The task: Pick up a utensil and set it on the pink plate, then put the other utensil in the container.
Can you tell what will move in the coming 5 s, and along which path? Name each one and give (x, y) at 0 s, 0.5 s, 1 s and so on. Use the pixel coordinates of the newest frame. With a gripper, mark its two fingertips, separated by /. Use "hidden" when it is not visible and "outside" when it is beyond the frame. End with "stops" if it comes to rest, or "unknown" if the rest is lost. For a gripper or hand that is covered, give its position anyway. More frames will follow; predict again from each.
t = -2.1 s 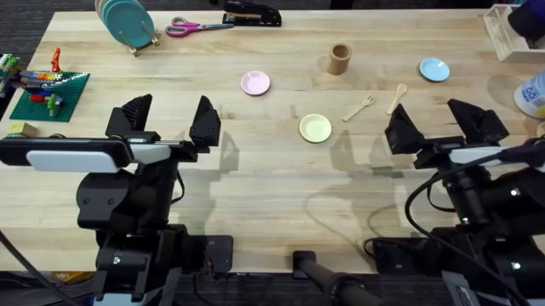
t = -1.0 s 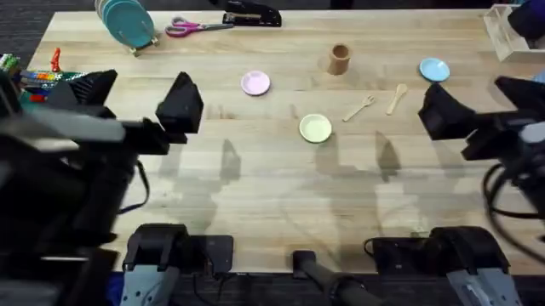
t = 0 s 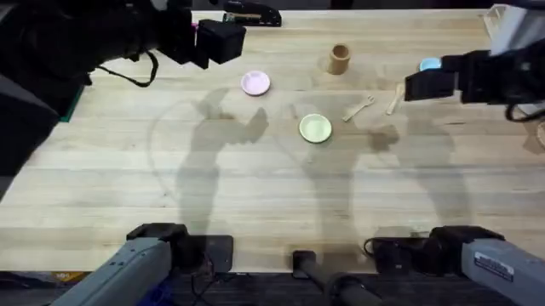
wooden spoon: (398, 98) (398, 98) (398, 98) (398, 98) (398, 98) (399, 98) (399, 99) (361, 65) (323, 30) (287, 38) (266, 66)
right gripper: (405, 85)/(473, 88) (395, 87)/(453, 94) (385, 90)/(433, 100) (375, 92)/(413, 105) (379, 94)/(412, 105) (394, 99)/(401, 102) (396, 99)/(402, 102) (358, 66)/(365, 67) (321, 33)/(328, 32) (284, 40)/(291, 39) (263, 65)/(269, 63)

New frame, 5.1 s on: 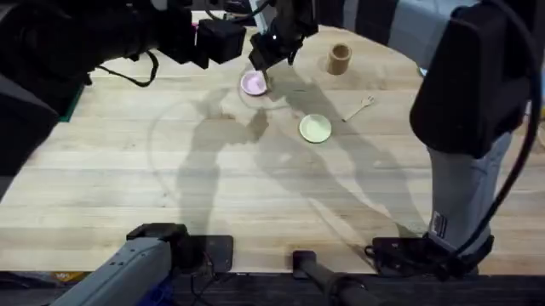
left gripper: (201, 0)/(246, 28) (201, 0)/(246, 29) (201, 0)/(246, 29) (201, 0)/(246, 30) (201, 0)/(247, 30) (202, 1)/(247, 30) (202, 1)/(247, 31) (202, 1)/(247, 31) (206, 5)/(251, 36) (214, 11)/(259, 42) (217, 12)/(261, 43)
right gripper: (259, 70)/(265, 68) (251, 75)/(273, 69) (243, 81)/(281, 69) (238, 84)/(285, 70) outside outside (379, 36)/(451, 31) (383, 80)/(452, 80) (388, 123)/(453, 129) stops

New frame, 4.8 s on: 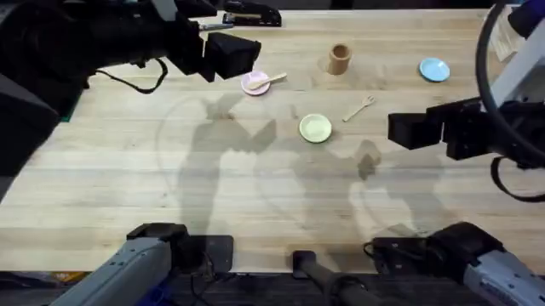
wooden fork: (359, 108) (359, 108) (359, 108) (359, 108) (359, 108) (359, 108) (359, 108) (359, 108) (360, 109) (369, 107) (395, 68)
right gripper: (388, 121)/(454, 128) (384, 117)/(450, 127) (366, 102)/(419, 121) (353, 95)/(396, 119) (345, 93)/(378, 121) (344, 95)/(371, 121) (348, 100)/(369, 119) (353, 104)/(366, 116) (358, 108)/(363, 113) (367, 105)/(372, 109) (393, 66)/(399, 68)

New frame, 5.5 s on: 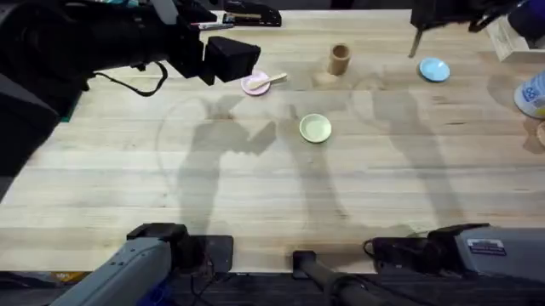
wooden fork: (421, 30) (382, 4) hidden hidden hidden hidden (356, 1) (351, 10) (344, 27) (341, 34) (337, 40)
right gripper: (418, 27)/(425, 27) outside outside outside outside outside (359, 0)/(359, 2) (353, 8)/(351, 11) (345, 24)/(343, 28) (341, 32)/(339, 35) (337, 37)/(336, 40)

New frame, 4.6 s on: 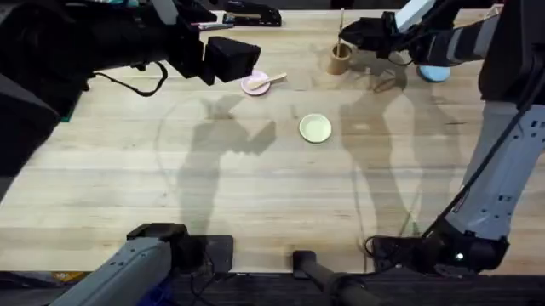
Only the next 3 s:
right gripper: (341, 33)/(339, 36) (336, 37)/(335, 41) (339, 32)/(334, 43) (339, 30)/(333, 50) outside outside outside

